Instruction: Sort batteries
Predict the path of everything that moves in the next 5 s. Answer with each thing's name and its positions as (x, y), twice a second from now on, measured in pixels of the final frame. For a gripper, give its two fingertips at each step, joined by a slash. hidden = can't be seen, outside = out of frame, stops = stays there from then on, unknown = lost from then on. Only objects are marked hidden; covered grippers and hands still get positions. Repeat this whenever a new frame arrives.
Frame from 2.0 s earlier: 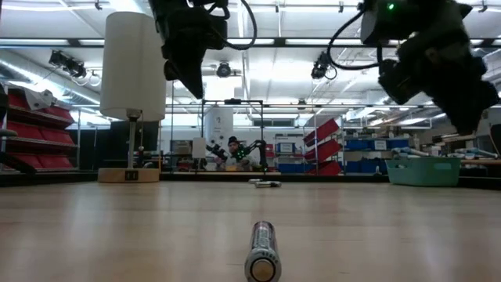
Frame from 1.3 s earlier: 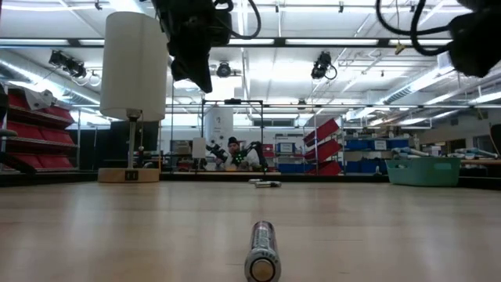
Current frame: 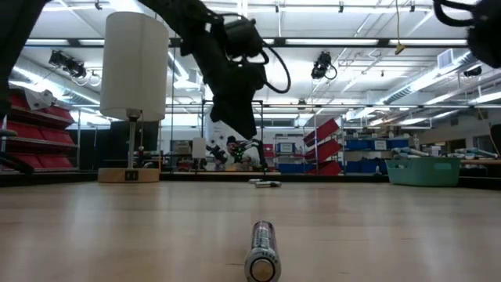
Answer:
robot's left gripper: (250, 139)/(254, 135) (251, 167)/(259, 165) (251, 179)/(258, 179) (244, 184)/(249, 183) (240, 185)/(240, 185) (238, 184)/(238, 184) (262, 153)/(262, 153) (268, 129)/(268, 129) (261, 114)/(261, 114) (265, 84)/(265, 84) (280, 46)/(280, 45)
robot's right gripper: outside (497, 70)/outside (483, 71)/(493, 88) (469, 72)/(478, 89) (467, 75)/(474, 86) (459, 78)/(465, 87) (433, 91)/(437, 96) (408, 99)/(413, 104) (378, 98)/(383, 102) (305, 95)/(311, 102) (264, 58)/(272, 79)

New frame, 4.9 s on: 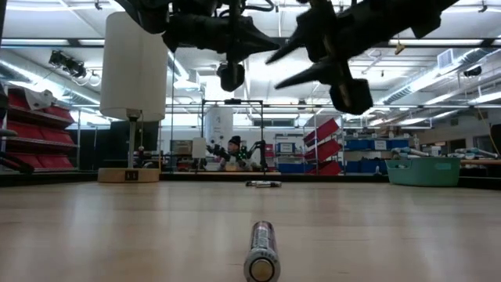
silver and black battery: (272, 184) (272, 184) (272, 184) (272, 184) (272, 184) (272, 184) (270, 184) (275, 184) (276, 184) (276, 184) (312, 155)
robot's left gripper: (279, 46)/(279, 45) (285, 34)/(285, 34) (288, 24)/(288, 24) (228, 123)/(228, 122) (186, 140)/(187, 140) (188, 140)/(188, 139) (191, 139)/(192, 138) (192, 138)/(192, 138) (191, 138)/(192, 138) (192, 138)/(193, 138) (208, 139)/(209, 138)
robot's right gripper: (267, 66)/(275, 85) (262, 64)/(271, 82) (267, 56)/(275, 71) (294, 142)/(301, 146) (279, 171)/(282, 172) (283, 186)/(285, 185) (275, 184)/(276, 184) (284, 182)/(284, 182) (279, 182)/(281, 182) (281, 190)/(282, 190) (315, 155)/(315, 156)

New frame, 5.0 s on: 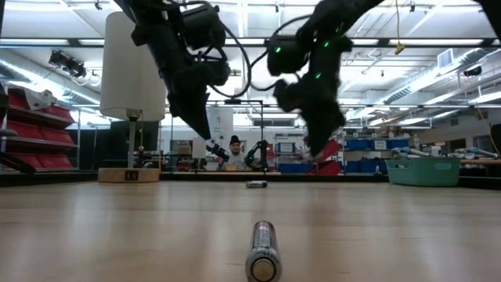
silver and black battery: (312, 155) (449, 96) hidden hidden hidden hidden hidden hidden hidden hidden hidden
robot's left gripper: (208, 139)/(209, 138) (193, 163)/(193, 163) (219, 149)/(219, 148) (224, 145)/(225, 145) (242, 130)/(243, 129) (247, 125)/(248, 124) stops
robot's right gripper: (315, 155)/(315, 156) (464, 95)/(463, 96) outside outside outside outside outside outside outside outside outside

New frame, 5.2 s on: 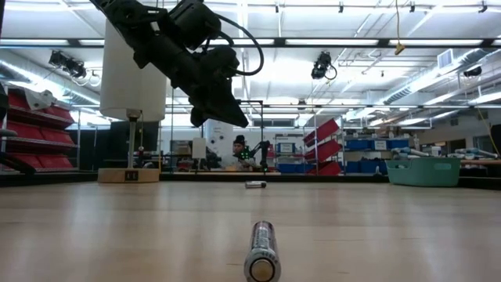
robot's left gripper: (247, 125)/(248, 124) (247, 125)/(247, 124) (246, 125)/(247, 124) (246, 125)/(247, 124) (235, 136)/(236, 135) (241, 131)/(242, 130) stops

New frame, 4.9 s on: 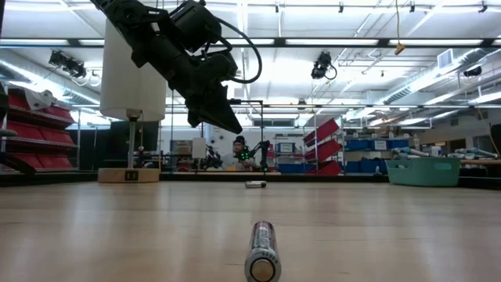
robot's left gripper: (241, 131)/(241, 131) (241, 131)/(241, 131) (241, 131)/(241, 131) (241, 131)/(242, 130) (241, 131)/(241, 131) (240, 132)/(241, 131) (240, 132)/(241, 131) (233, 120)/(234, 119) (186, 110)/(186, 109) (175, 113)/(175, 112) (138, 107)/(138, 106)
robot's right gripper: outside outside outside outside outside outside outside (355, 174)/(359, 174) (282, 157)/(285, 158) (272, 149)/(273, 150) (263, 168)/(263, 168)

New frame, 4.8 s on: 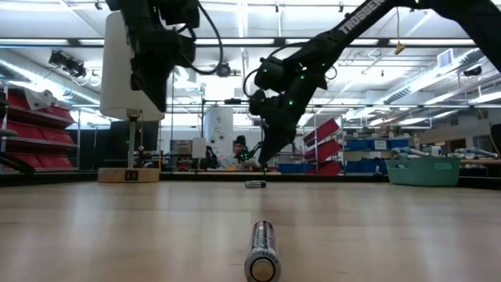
silver battery: (254, 183) (254, 183) (256, 183) (270, 182) (317, 122) (389, 98) hidden hidden hidden hidden hidden
robot's left gripper: (164, 112)/(164, 112) (129, 105)/(130, 104) (128, 105)/(129, 105) (148, 101)/(149, 101) (201, 75)/(202, 74) (234, 94)/(234, 93) (238, 111)/(239, 110) (239, 111)/(239, 110) (236, 113)/(236, 112) (217, 126)/(217, 125) (211, 130)/(211, 129)
robot's right gripper: (261, 161)/(262, 162) (261, 177)/(261, 175) (263, 186)/(263, 184) (277, 182)/(277, 182) (317, 121)/(317, 122) (425, 91)/(425, 92) outside outside outside (474, 103)/(493, 116) (335, 121)/(345, 130)

